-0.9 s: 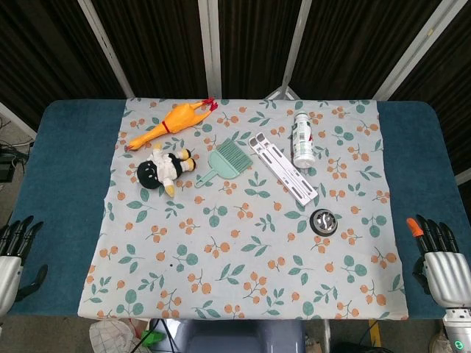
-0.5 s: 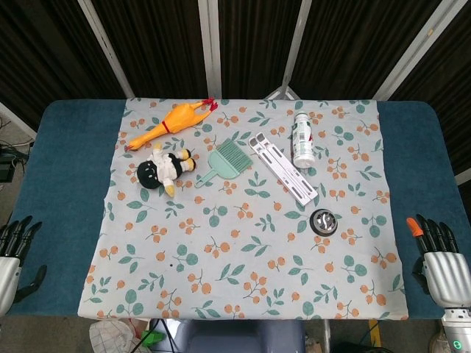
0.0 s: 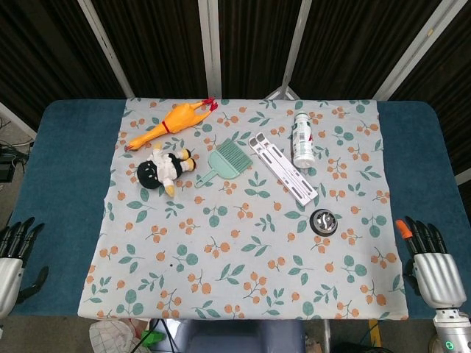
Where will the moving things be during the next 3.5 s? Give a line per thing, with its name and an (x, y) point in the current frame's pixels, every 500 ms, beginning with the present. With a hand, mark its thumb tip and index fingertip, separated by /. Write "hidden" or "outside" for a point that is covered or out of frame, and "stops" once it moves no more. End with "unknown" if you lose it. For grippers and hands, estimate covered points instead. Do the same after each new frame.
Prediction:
right robot hand: (411, 260)/(399, 222) (367, 245)/(352, 210) (337, 226)/(323, 195) (322, 224)/(308, 197) (313, 226)/(300, 200) (323, 219)/(309, 191) (369, 237)/(352, 200) (400, 266)/(385, 228)

